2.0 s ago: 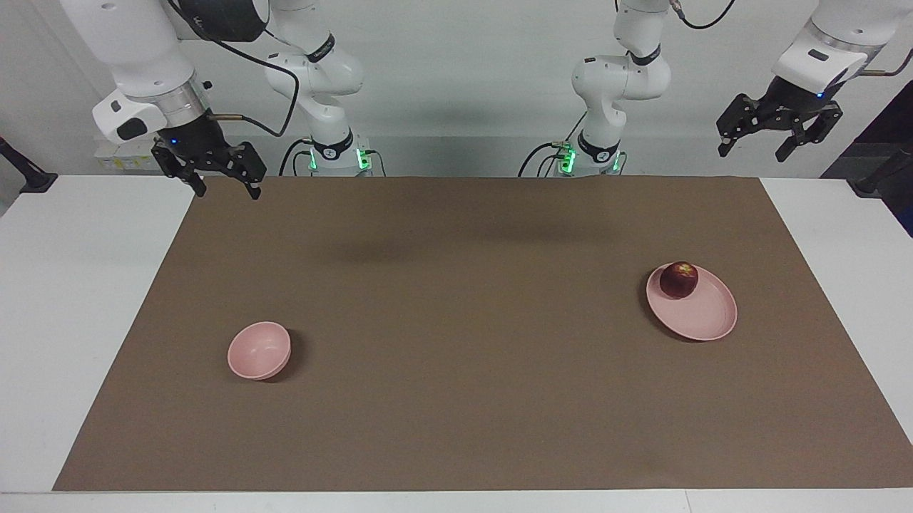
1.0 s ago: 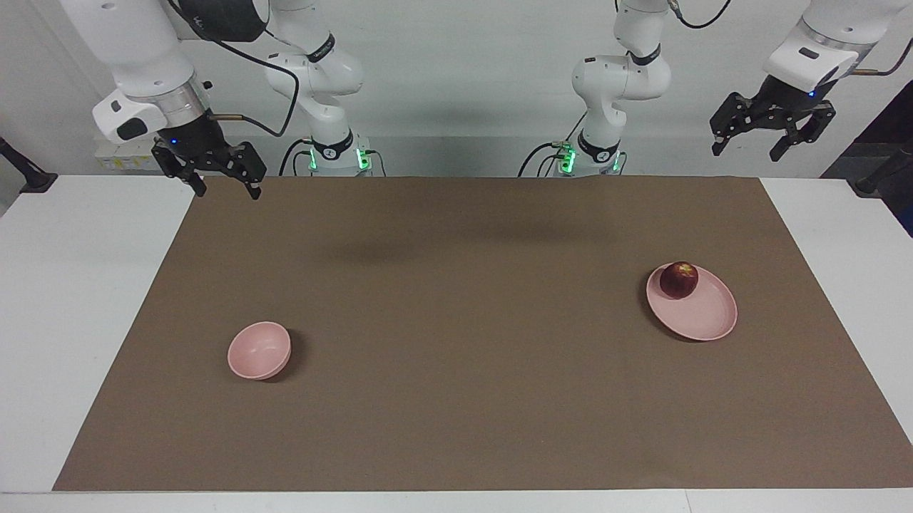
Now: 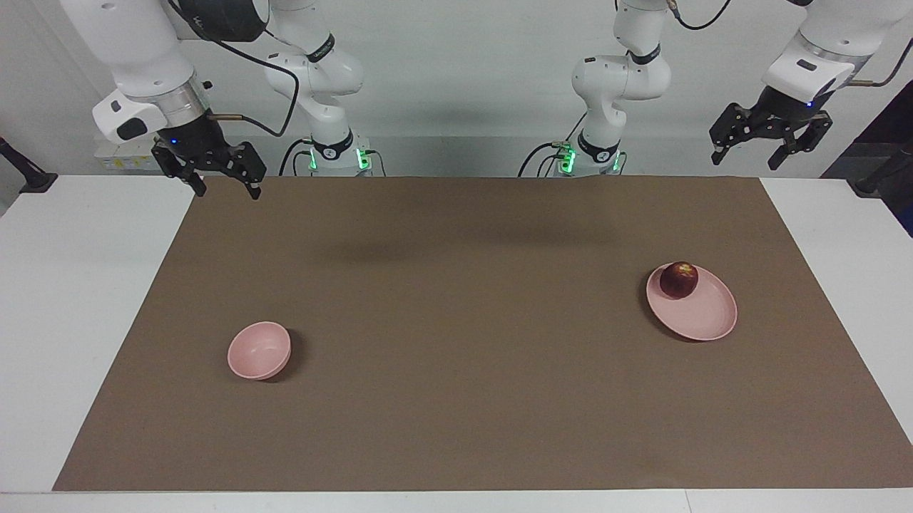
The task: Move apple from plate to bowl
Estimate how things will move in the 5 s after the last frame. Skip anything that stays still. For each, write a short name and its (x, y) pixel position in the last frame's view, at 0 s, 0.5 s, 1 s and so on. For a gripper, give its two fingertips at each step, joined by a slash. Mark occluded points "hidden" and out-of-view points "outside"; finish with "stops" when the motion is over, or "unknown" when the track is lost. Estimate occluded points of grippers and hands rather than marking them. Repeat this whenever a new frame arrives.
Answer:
red apple: (679, 279) (679, 279) (679, 279) (679, 279) (679, 279) (679, 279) (678, 279) (681, 277) (673, 259) (630, 253) (583, 240)
robot's left gripper: (718, 162)/(771, 166) (708, 188)/(759, 193) (691, 225)/(738, 229) (679, 249)/(722, 252) (667, 277)/(707, 279) (663, 283)/(702, 286) (663, 282)/(695, 284) (667, 281)/(699, 283) (662, 260)/(693, 264) (619, 252)/(645, 262) (579, 236)/(595, 251)
robot's right gripper: (203, 190)/(254, 193) (203, 190)/(254, 193) (203, 190)/(254, 193) (203, 190)/(254, 193) (203, 190)/(254, 193) (203, 190)/(254, 193) (203, 190)/(254, 193) (202, 190)/(253, 193) (222, 190)/(269, 195) (292, 185)/(327, 197) (342, 183)/(368, 203)

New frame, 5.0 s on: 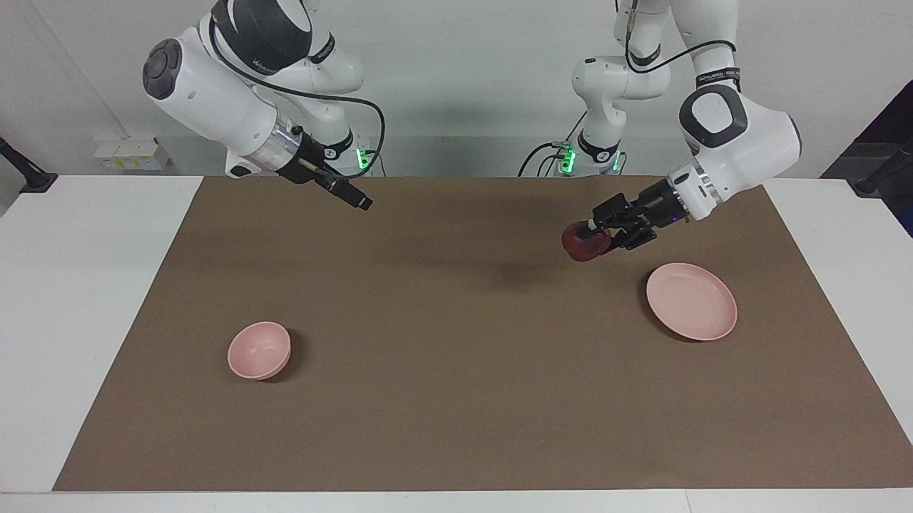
red apple: (585, 241) (552, 222) (514, 210) (492, 206) (488, 205) (488, 205) (487, 204) (484, 202) (484, 202) (482, 204) (467, 211)
robot's left gripper: (580, 236)/(597, 251) (555, 213)/(562, 234) (512, 201)/(518, 225) (492, 196)/(499, 220) (487, 196)/(495, 219) (487, 197)/(496, 220) (486, 196)/(495, 220) (484, 192)/(493, 215) (481, 197)/(490, 217) stops
robot's right gripper: (340, 183)/(367, 203) (377, 183)/(398, 207) (424, 194)/(439, 223) (444, 203)/(451, 237) (466, 215)/(470, 251) (472, 209)/(481, 241) (473, 200)/(485, 232) (474, 193)/(486, 225) (480, 183)/(492, 215) (481, 185)/(491, 211) (469, 192)/(480, 217)

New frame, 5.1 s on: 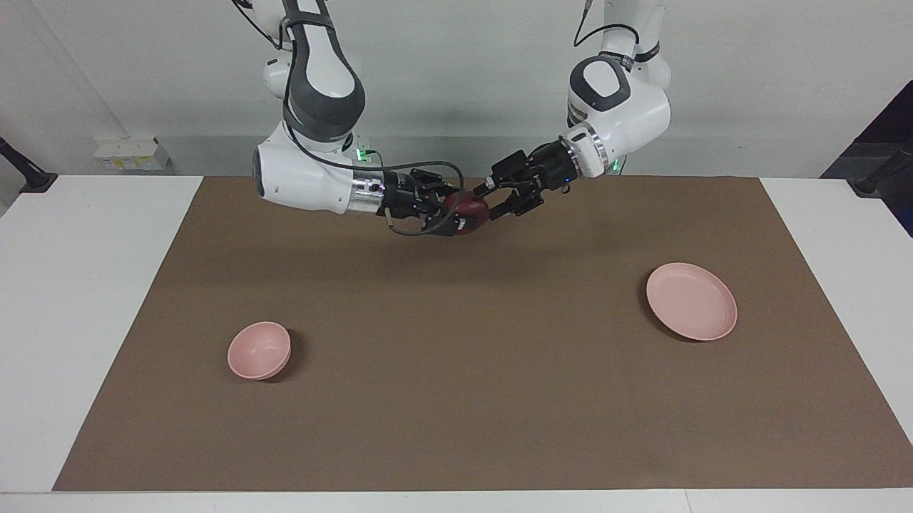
red apple: (465, 212) (399, 237) (326, 258) (259, 287) (238, 315) (243, 331) (252, 345) (253, 352) stops
robot's left gripper: (476, 195)/(488, 216) (480, 204)/(507, 226) (551, 226)/(585, 240) (636, 245)/(678, 251) (684, 199)/(734, 205) (707, 156)/(761, 161) (712, 160)/(766, 164) stops
robot's right gripper: (463, 195)/(474, 220) (398, 221)/(409, 244) (326, 244)/(339, 264) (254, 277)/(274, 294) (236, 305)/(258, 319) (239, 317)/(261, 332) (248, 340)/(269, 354) (242, 334)/(270, 351) (236, 315)/(272, 328) (211, 292)/(256, 300) (206, 229)/(255, 234)

